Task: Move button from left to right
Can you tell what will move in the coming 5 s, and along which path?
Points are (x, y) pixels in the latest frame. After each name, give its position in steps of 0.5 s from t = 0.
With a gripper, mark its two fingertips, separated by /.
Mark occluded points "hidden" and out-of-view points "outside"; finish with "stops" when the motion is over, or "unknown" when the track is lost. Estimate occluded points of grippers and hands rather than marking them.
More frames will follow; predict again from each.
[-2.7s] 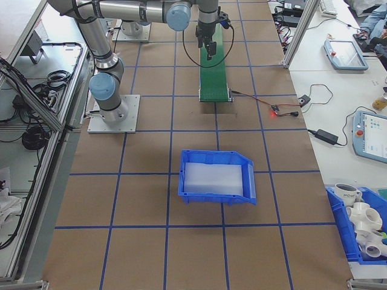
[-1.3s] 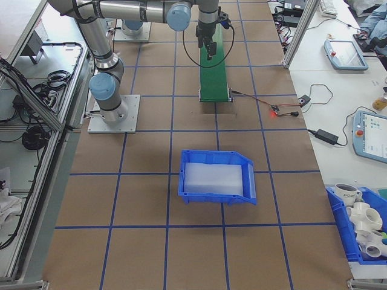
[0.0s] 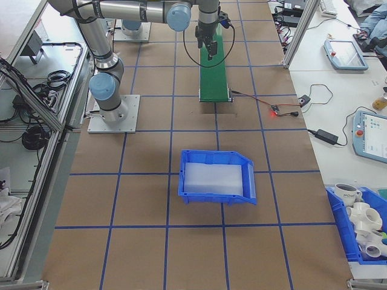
robot gripper: (210, 60)/(211, 56) (209, 60)/(211, 56) (211, 61)/(213, 58) (217, 66)/(218, 62) (223, 71)/(224, 67) (222, 73)/(223, 70) (217, 74)/(218, 71) (217, 72)/(217, 69) (216, 70)/(216, 66) (217, 68)/(216, 64) (218, 74)/(217, 70)

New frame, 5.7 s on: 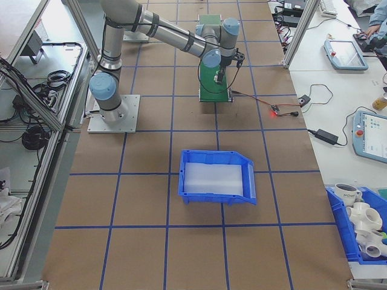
small green push button: hidden (218, 86) (223, 90) (228, 94) (226, 116) (222, 141) (218, 165) (218, 173) (222, 173) stops
robot gripper: (218, 84)/(217, 80) (218, 91)/(218, 87) (224, 96)/(223, 92) (229, 101)/(228, 97) (227, 123)/(226, 118) (224, 148)/(223, 143) (221, 173)/(220, 168) (220, 180)/(219, 175) (222, 182)/(222, 176) (223, 155)/(222, 149) (223, 120)/(222, 115)

